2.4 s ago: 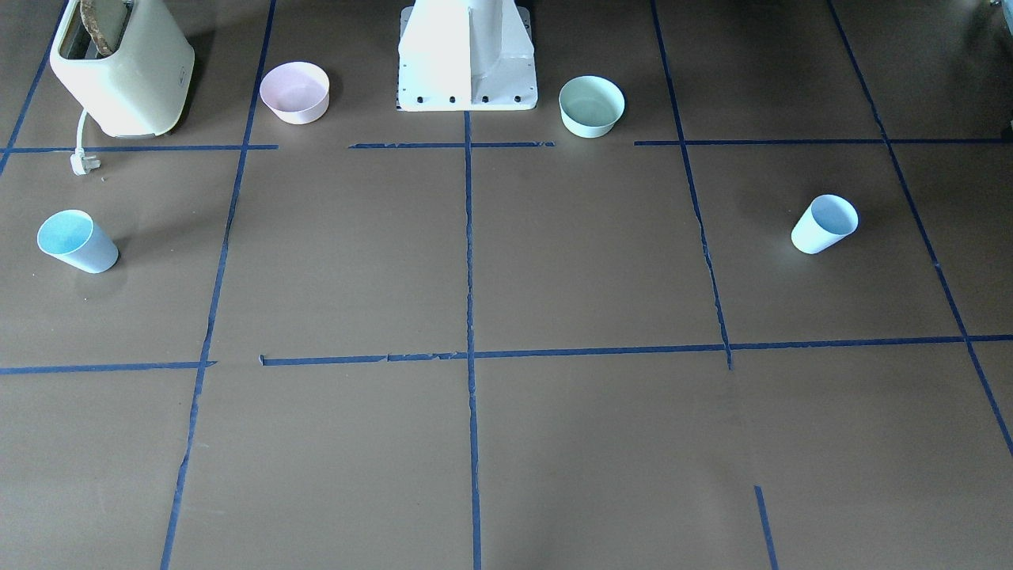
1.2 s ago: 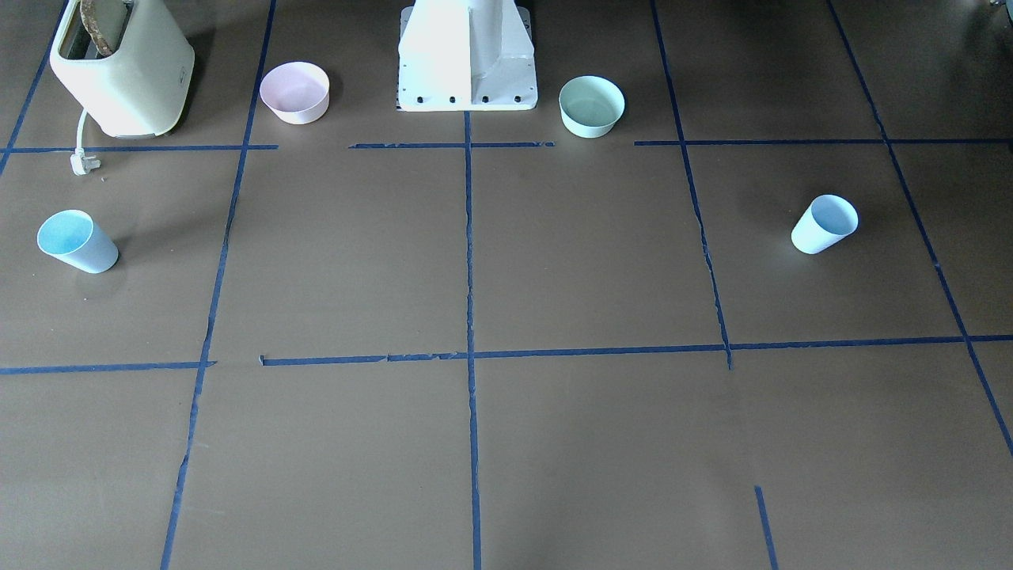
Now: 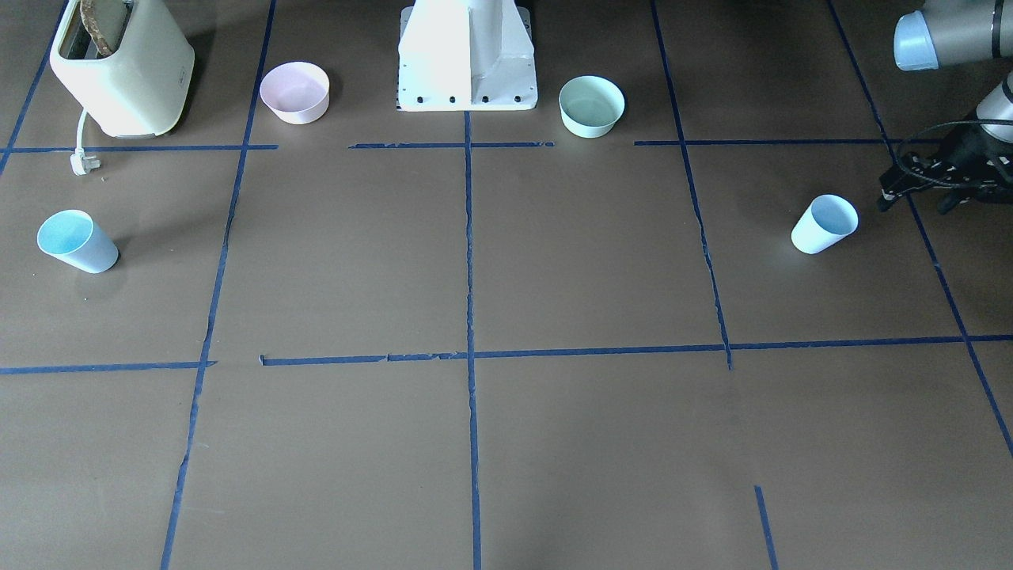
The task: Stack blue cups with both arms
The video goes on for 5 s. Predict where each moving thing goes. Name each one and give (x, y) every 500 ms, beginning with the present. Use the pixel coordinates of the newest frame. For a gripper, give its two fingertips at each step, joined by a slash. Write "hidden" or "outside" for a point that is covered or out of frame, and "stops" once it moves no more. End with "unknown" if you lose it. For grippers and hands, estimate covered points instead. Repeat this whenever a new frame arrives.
pale blue cup: (825, 223) (825, 223) (825, 223) (822, 223) (784, 226) (697, 233) (604, 239) (512, 244) (469, 246) stops
robot's left gripper: (938, 211)/(883, 208) (904, 220)/(853, 217) (877, 223)/(828, 221) (851, 227)/(829, 227) (816, 226)/(814, 226) (709, 241)/(708, 241) (550, 235)/(548, 235) (489, 245)/(487, 245) (502, 244)/(472, 244) (556, 215)/(498, 213) (742, 205)/(681, 193)

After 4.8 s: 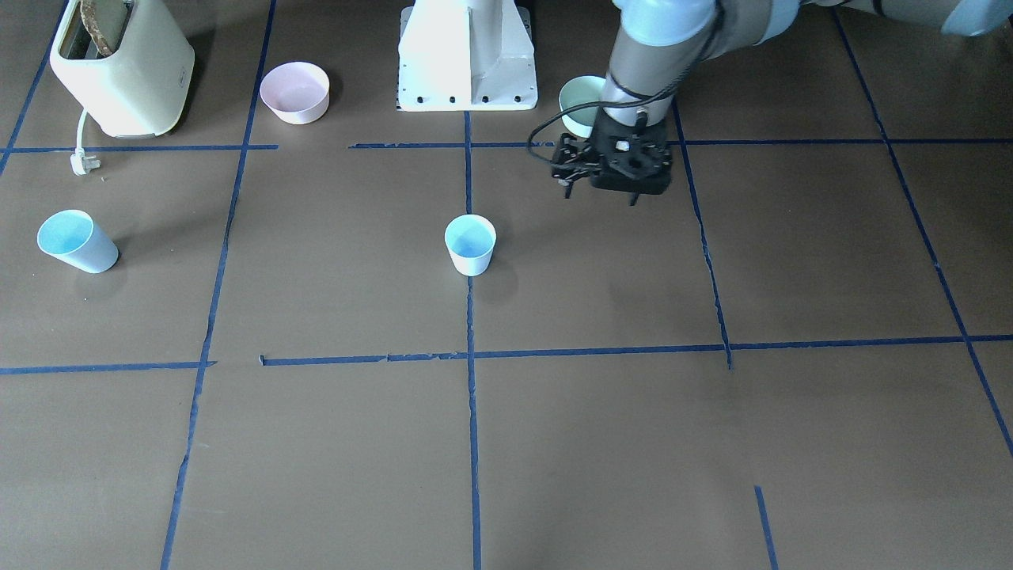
blue cup: (78, 241) (78, 241) (78, 241) (78, 241) (78, 241) (78, 241) (78, 241) (108, 244) (192, 255) (371, 234) (455, 209)
robot's left gripper: (673, 203)/(613, 194) (920, 199)/(855, 182) outside/(1001, 145) outside stops
robot's right gripper: outside outside outside outside (30, 219)/outside (66, 234)/(5, 241) (80, 246)/(35, 253) (74, 253)/(71, 254) (177, 262)/(175, 262) (361, 240)/(359, 239) (442, 202)/(440, 202)

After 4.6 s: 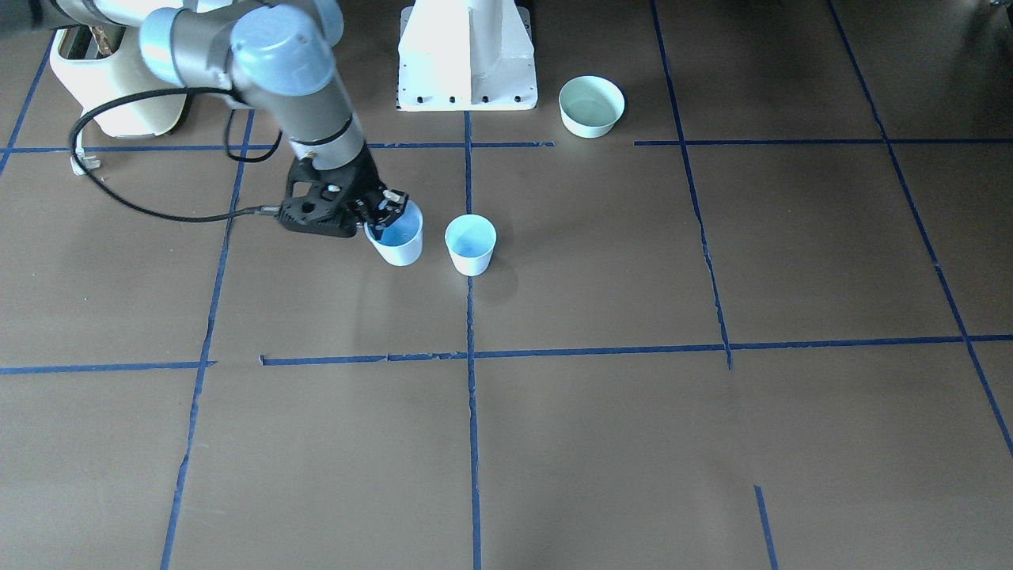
blue cup: (396, 231) (464, 205) (471, 215) (470, 229) (470, 238) stops
robot's right gripper: (381, 232)/(379, 232) (446, 202)/(444, 201) (455, 208)/(453, 208) (450, 212)/(445, 211) (462, 221)/(413, 212) (328, 267)/(263, 267) (90, 252)/(16, 266) outside outside outside outside

